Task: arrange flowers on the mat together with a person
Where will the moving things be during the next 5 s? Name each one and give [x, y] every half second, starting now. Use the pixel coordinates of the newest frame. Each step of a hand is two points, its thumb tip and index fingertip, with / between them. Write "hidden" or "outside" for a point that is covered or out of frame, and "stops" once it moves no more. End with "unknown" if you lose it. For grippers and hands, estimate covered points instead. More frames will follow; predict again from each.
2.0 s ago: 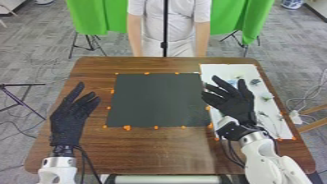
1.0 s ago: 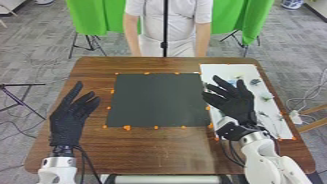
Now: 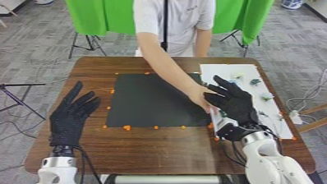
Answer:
green leafy sprig: [225, 118] [218, 118] [177, 99] [142, 91] [133, 102] [128, 111] stops
right black-gloved robot hand: [234, 84]/[215, 77] [234, 84]/[215, 78] [233, 84]/[215, 78] [233, 84]/[215, 78] [233, 84]/[215, 78] [233, 84]/[214, 78] [232, 84]/[214, 78] [240, 86]/[223, 80] [259, 90]/[246, 85] [270, 96]/[259, 94] [291, 105]/[274, 104]
person's bare hand: [215, 106]/[211, 112] [210, 107]/[207, 114] [172, 89]/[169, 94] [137, 78]/[132, 85] [133, 98]/[127, 100] [131, 110]/[125, 108] [138, 92]/[122, 98] [137, 77]/[123, 86] outside outside outside

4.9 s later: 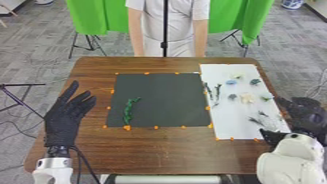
branched sprig with buds: [267, 123] [267, 123] [266, 124] [267, 123] [269, 121] [269, 121] [252, 112] [223, 97] [195, 83] [153, 89] [155, 108]
left black-gloved robot hand: [62, 100]/[76, 82] [62, 100]/[76, 81] [63, 100]/[77, 81] [63, 99]/[77, 80] [63, 99]/[77, 80] [63, 99]/[77, 80] [62, 99]/[75, 79] [60, 98]/[74, 77] [58, 97]/[72, 76] [63, 92]/[76, 71] [59, 92]/[73, 71]
right black-gloved robot hand: [292, 100]/[275, 99] [284, 122]/[271, 123] [274, 132]/[264, 129] [275, 133]/[269, 130] [276, 131]/[271, 124] [273, 129]/[266, 123] [255, 119]/[246, 114] [227, 104]/[218, 99] [199, 88]/[191, 84] [156, 96]/[150, 92] [159, 112]/[152, 107]

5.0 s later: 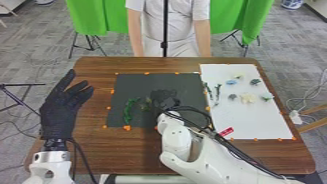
left black-gloved robot hand: [59, 92]/[73, 71] [59, 91]/[73, 70] [60, 92]/[74, 70] [61, 92]/[74, 70] [58, 95]/[71, 73] [53, 99]/[63, 76] [51, 102]/[62, 80] [58, 102]/[71, 82] stops
right black-gloved robot hand: [159, 112]/[152, 107] [156, 115]/[148, 109] [155, 114]/[146, 108] [155, 113]/[144, 106] [159, 87]/[146, 87] [194, 56]/[181, 56] [230, 66]/[213, 61] [237, 78]/[217, 76] [230, 81]/[212, 79] [233, 83]/[215, 80] [236, 84]/[217, 82]

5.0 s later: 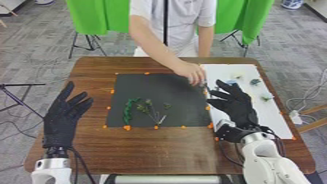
dark green forked stem: [212, 94] [201, 100] [190, 106] [183, 110] stops
left black-gloved robot hand: [58, 102]/[71, 82] [59, 102]/[72, 82] [60, 101]/[74, 82] [61, 101]/[74, 81] [60, 101]/[74, 81] [59, 100]/[72, 80] [57, 99]/[70, 78] [57, 97]/[70, 76] [57, 96]/[70, 75] [56, 95]/[69, 73] [57, 89]/[70, 65]
right black-gloved robot hand: [236, 84]/[217, 82] [235, 84]/[216, 82] [235, 85]/[216, 83] [235, 85]/[218, 83] [237, 86]/[224, 84] [238, 89]/[228, 86] [238, 96]/[229, 91] [236, 97]/[228, 95] [233, 99]/[226, 98] [223, 91]/[216, 91] [194, 85]/[188, 83]
person's bare hand: [205, 79]/[202, 84] [197, 88]/[193, 94] [190, 97]/[185, 104] [185, 102]/[179, 110] outside outside outside outside outside outside outside

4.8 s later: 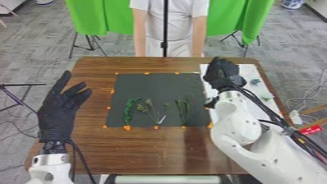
left black-gloved robot hand: [55, 94]/[68, 72] [60, 82]/[72, 56] [65, 70]/[77, 41] [68, 71]/[80, 43] [68, 72]/[80, 44] [57, 78]/[69, 51] [47, 92]/[59, 69] [54, 101]/[66, 81] stops
right black-gloved robot hand: [212, 80]/[205, 78] [168, 93]/[162, 90] [125, 106]/[118, 102] [116, 110]/[110, 106] [118, 109]/[111, 104] [120, 93]/[110, 93] [148, 60]/[130, 68] [207, 57]/[184, 56] [236, 78]/[217, 75] stops
person's bare hand: outside outside outside outside outside outside outside outside outside [175, 54]/[171, 63] [230, 81]/[228, 90]

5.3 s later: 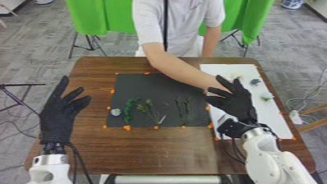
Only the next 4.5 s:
large cream-white flower: hidden [179, 76] [134, 93] stops
left black-gloved robot hand: [56, 99]/[66, 77] [54, 97]/[65, 75] [57, 94]/[69, 72] [57, 93]/[69, 71] [55, 93]/[67, 71] [52, 92]/[64, 69] stops
right black-gloved robot hand: [237, 80]/[217, 77] [235, 78]/[215, 76] [235, 78]/[215, 75] [235, 77]/[216, 74] [248, 76]/[235, 73] [267, 77]/[255, 75] [272, 88]/[262, 84] [265, 95]/[255, 90] [263, 90]/[254, 87] [261, 85]/[253, 83]
person's bare hand: [239, 90]/[237, 96] [177, 71]/[175, 76] [130, 88]/[129, 94] [132, 59]/[128, 65] [143, 52]/[139, 56] outside outside outside outside outside

